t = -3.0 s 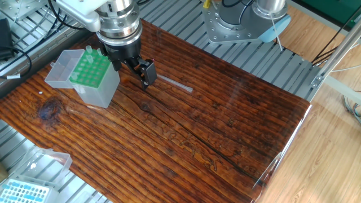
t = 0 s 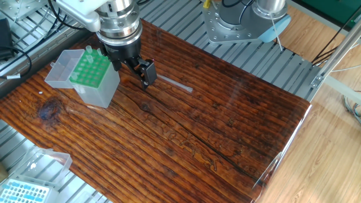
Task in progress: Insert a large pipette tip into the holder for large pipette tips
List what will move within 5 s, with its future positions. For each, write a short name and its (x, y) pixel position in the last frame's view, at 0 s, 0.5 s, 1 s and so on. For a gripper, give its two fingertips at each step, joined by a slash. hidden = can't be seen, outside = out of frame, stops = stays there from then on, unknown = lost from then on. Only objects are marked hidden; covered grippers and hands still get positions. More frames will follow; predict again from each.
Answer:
gripper: (146, 85)/(121, 69) (138, 78)/(138, 77) (145, 73)/(144, 73) (152, 72)/(152, 72) (162, 67)/(162, 67) (173, 69)/(173, 69) (190, 75)/(183, 75) (200, 77)/(193, 78) (198, 84)/(191, 86) (198, 90)/(193, 91) (193, 84)/(189, 86)

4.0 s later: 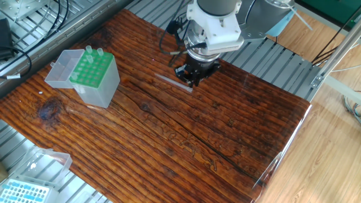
gripper: (198, 83)/(191, 84) (198, 89)/(193, 90) (194, 86)/(190, 87) (194, 83)/(190, 86) (195, 87)/(191, 89) (197, 90)/(193, 92) (197, 90)/(193, 93) (196, 90)/(192, 92) (194, 84)/(190, 87) (194, 81)/(192, 82) (188, 70)/(181, 74)

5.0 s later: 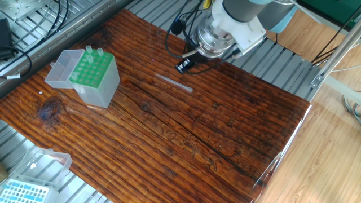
gripper: (187, 69)/(181, 74) (182, 69)/(182, 69) (187, 67)/(187, 67) (189, 68)/(188, 68) (190, 69)/(190, 70) (206, 77)/(206, 78) (204, 76)/(204, 76) (195, 76)/(194, 78) (201, 75)/(194, 82) (197, 80)/(190, 86) (192, 83)/(184, 92)

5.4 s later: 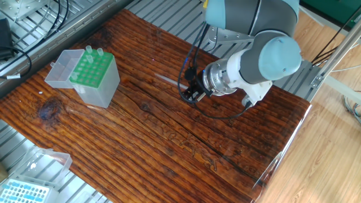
gripper: (192, 85)/(183, 95) (191, 84)/(183, 93) (192, 81)/(184, 90) (193, 82)/(185, 91) (189, 82)/(182, 91) (188, 77)/(180, 87) (191, 80)/(183, 90) (190, 81)/(183, 90) (188, 82)/(182, 91) (190, 80)/(184, 88) (191, 81)/(185, 89)

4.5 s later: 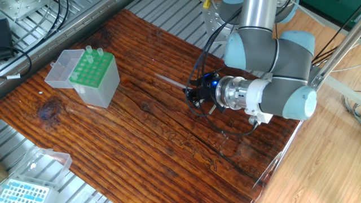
large clear pipette tip: (175, 83) (175, 83) (175, 83) (175, 83) (175, 83) (175, 82) (175, 81) (175, 81) (178, 76) (180, 77) (203, 95)
gripper: (190, 80)/(183, 89) (191, 81)/(185, 89) (191, 82)/(185, 90) (191, 82)/(185, 90) (191, 83)/(185, 90) (191, 83)/(186, 89) (190, 85)/(188, 87) (190, 86)/(190, 86) (194, 81)/(193, 81) (197, 83)/(197, 83) (217, 99)/(217, 100)

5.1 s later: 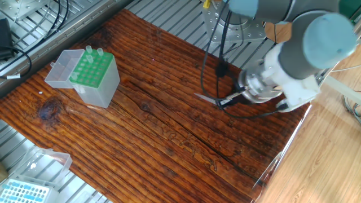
large clear pipette tip: (209, 100) (217, 93) (213, 89) (213, 93) (221, 105) (229, 118) (239, 120) (250, 120) (267, 127) (266, 125) (255, 121)
gripper: (224, 103)/(223, 103) (235, 100)/(235, 100) (233, 94)/(232, 94) (227, 103)/(227, 103) (240, 111)/(240, 111) (250, 122)/(249, 122) (257, 127)/(257, 127) (268, 125)/(268, 125) (280, 132)/(279, 132) (282, 130)/(281, 130) (268, 126)/(267, 126)

